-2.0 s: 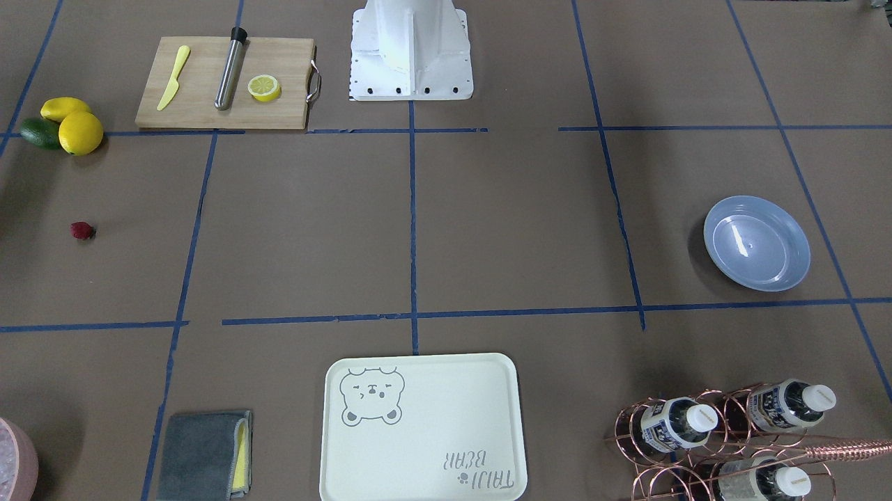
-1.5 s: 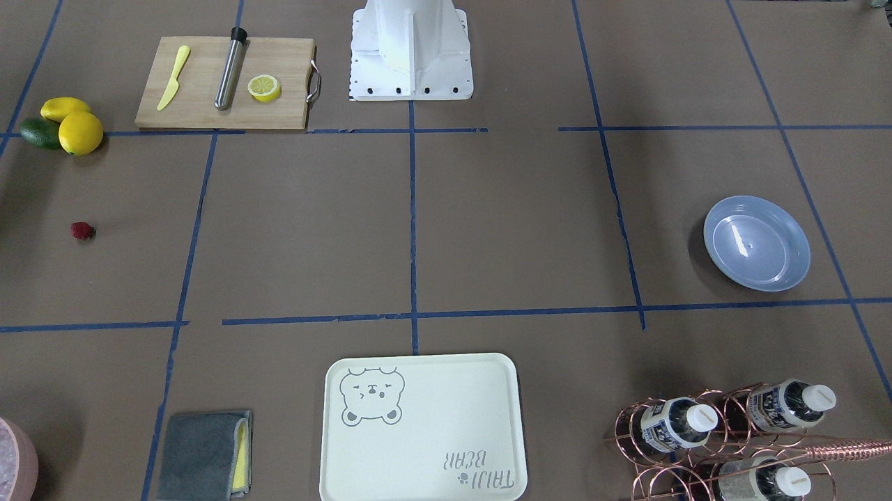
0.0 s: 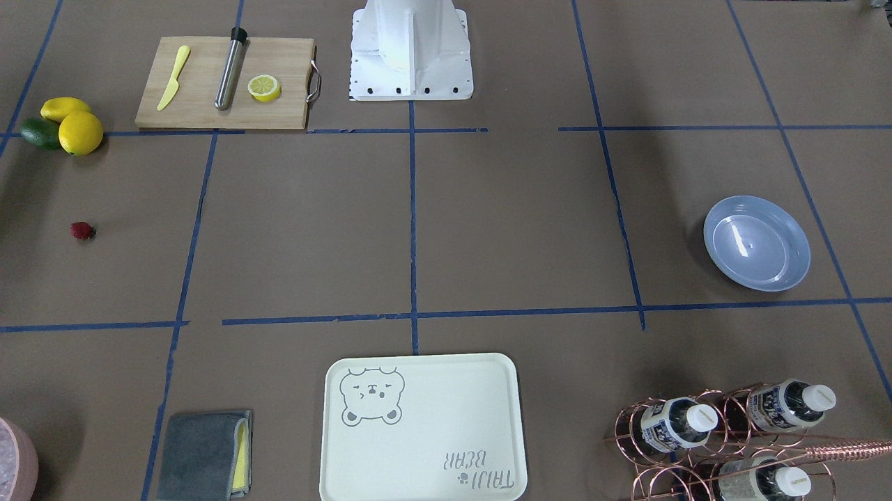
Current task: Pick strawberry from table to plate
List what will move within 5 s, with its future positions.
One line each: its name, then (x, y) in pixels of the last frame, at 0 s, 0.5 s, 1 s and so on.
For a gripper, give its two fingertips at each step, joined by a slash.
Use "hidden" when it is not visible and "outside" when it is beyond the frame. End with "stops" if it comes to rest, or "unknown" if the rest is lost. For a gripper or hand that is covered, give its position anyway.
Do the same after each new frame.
blue plate: (757, 242) (757, 242) (757, 242) (756, 242) (754, 242) (751, 242) (740, 234) (629, 229) (503, 226) (459, 219) (434, 212)
robot's left gripper: outside outside/(872, 204) (872, 230)/(837, 219) (825, 235)/(807, 231) (820, 235)/(801, 231) (807, 239)/(789, 235) (789, 242)/(785, 241) (745, 231)/(743, 230) (576, 232)/(574, 231) (480, 222)/(478, 221) (468, 215)/(466, 215)

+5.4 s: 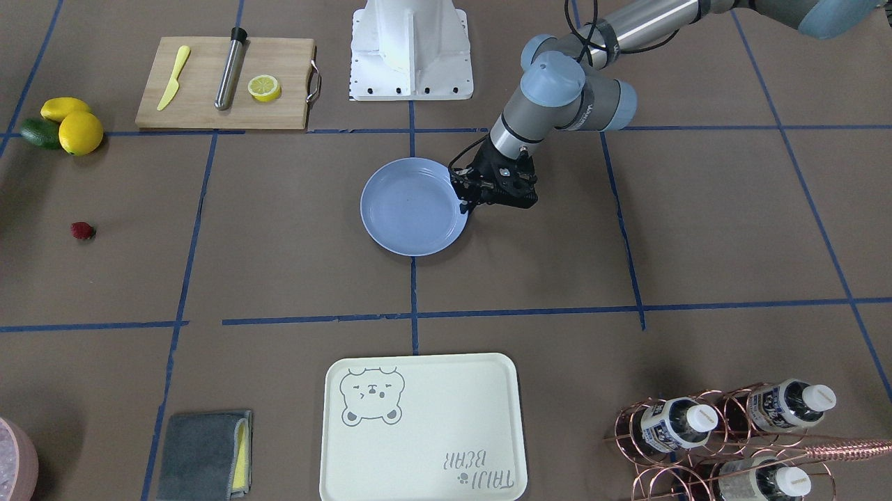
robot's left gripper: (465, 212)/(463, 212) (469, 212)/(455, 209) (534, 224)/(489, 210) (738, 252)/(678, 231) outside outside stops
robot's right gripper: outside outside outside outside (36, 178)/outside (116, 194)/(57, 207) (106, 205)/(52, 216) (93, 216)/(42, 227) (99, 221)/(51, 231) (99, 227)/(57, 235) (95, 233)/(71, 238)

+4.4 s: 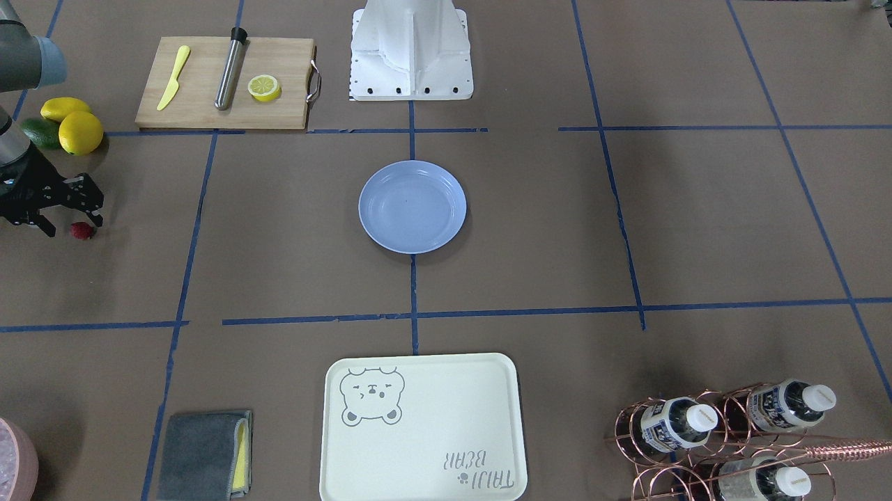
red strawberry: (82, 231) (94, 232) (106, 233) (186, 226) (297, 215) (395, 213) (400, 210) (406, 207) stops
robot's right gripper: (99, 225)/(56, 234) (97, 232)/(67, 238) (103, 234)/(84, 239) (185, 240)/(167, 243) (317, 218)/(298, 219) (402, 220)/(385, 219) (423, 216)/(406, 215) (422, 213)/(406, 212) (432, 212)/(397, 210) (377, 232)/(322, 235) (168, 279)/(100, 295)

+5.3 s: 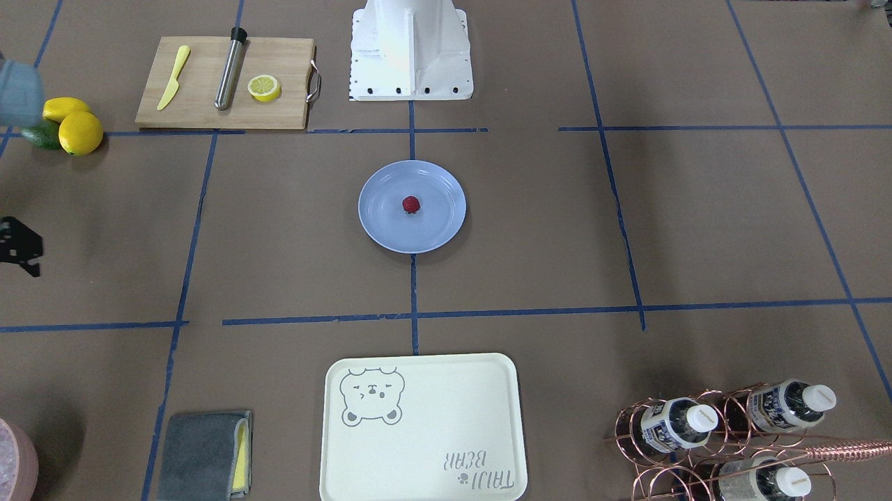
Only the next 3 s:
robot's right gripper: (39, 273)/outside outside outside outside stops

